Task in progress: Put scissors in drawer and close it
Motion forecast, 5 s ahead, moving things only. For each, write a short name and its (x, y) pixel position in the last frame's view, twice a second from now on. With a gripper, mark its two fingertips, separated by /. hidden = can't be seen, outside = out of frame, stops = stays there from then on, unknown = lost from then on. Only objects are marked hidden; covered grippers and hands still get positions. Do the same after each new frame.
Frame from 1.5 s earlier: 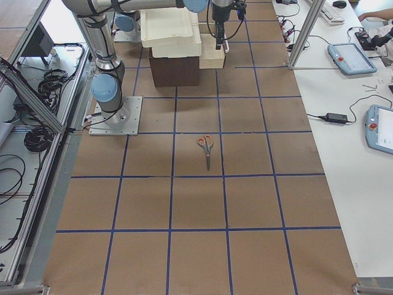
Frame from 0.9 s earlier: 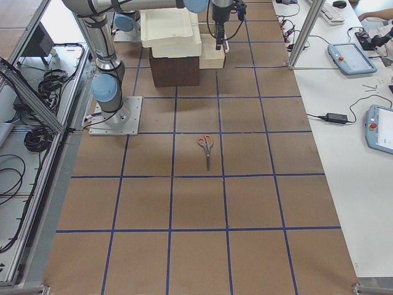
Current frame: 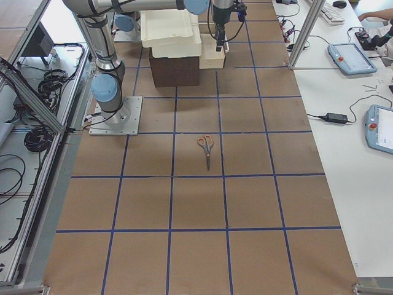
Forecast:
orange-handled scissors: (206, 149) (206, 149) (206, 149) (206, 149) (206, 149) (206, 149) (206, 149) (211, 145) (216, 140) (221, 136) (233, 101)
robot's left gripper: (217, 9)/(220, 15) outside/(220, 5) outside/(218, 3) outside/(218, 4) outside/(218, 4) outside/(216, 5) outside/(215, 5) stops
robot's right gripper: (217, 38)/(218, 51) (218, 56)/(224, 70) (212, 100)/(223, 113) (202, 137)/(218, 145) (200, 146)/(217, 148) (201, 149)/(218, 147) (201, 152)/(217, 149) (203, 154)/(213, 152) (208, 153)/(215, 152) (219, 137)/(226, 138) (232, 102)/(239, 102)

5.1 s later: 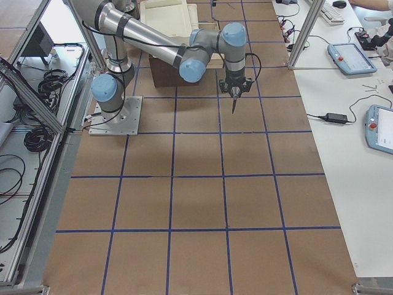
orange-handled scissors: (235, 96) (228, 74) (221, 51) (216, 36) (215, 36) (214, 36) (213, 37) (212, 37) (211, 39) (211, 41) (210, 42)
robot's right gripper: (233, 96)/(240, 96) (231, 55)/(237, 55) (218, 39)/(224, 40) (214, 38)/(220, 39) (212, 38)/(218, 38) (212, 39)/(218, 39) (211, 38)/(217, 38) (209, 39)/(215, 39) (209, 40)/(214, 40) stops

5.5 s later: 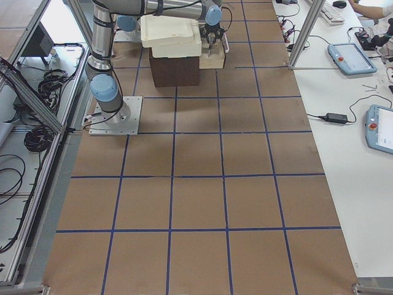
robot's left gripper: outside/(214, 3) outside/(213, 3) outside/(213, 3) outside/(213, 4) outside/(213, 4) outside/(214, 2) outside (227, 4)/(230, 9) (227, 14)/(230, 19) (228, 17)/(230, 22) (225, 19)/(228, 24)
robot's right gripper: (208, 43)/(214, 44) (208, 44)/(213, 44) (208, 44)/(213, 44) (205, 41)/(217, 42) (213, 31)/(229, 32) (222, 34)/(235, 42) (219, 36)/(224, 47) (218, 39)/(220, 52) (218, 41)/(218, 54) stops

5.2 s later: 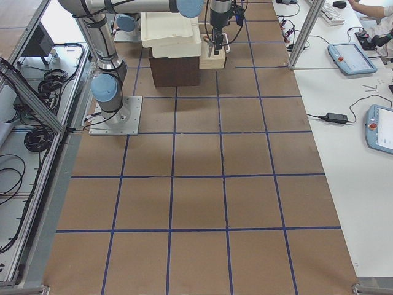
wooden drawer with white handle: (212, 46) (212, 46) (212, 46) (211, 46) (208, 46) (205, 46) (201, 45) (198, 45) (194, 45) (191, 45) (190, 45)
robot's left gripper: (224, 20)/(227, 25) (222, 22)/(226, 27) (220, 22)/(224, 27) (218, 23)/(222, 28) (214, 21)/(218, 26) (210, 20)/(214, 25) (206, 19)/(209, 24) (202, 20)/(206, 26) (198, 20)/(202, 26) (195, 19)/(199, 26) (214, 12)/(218, 17)

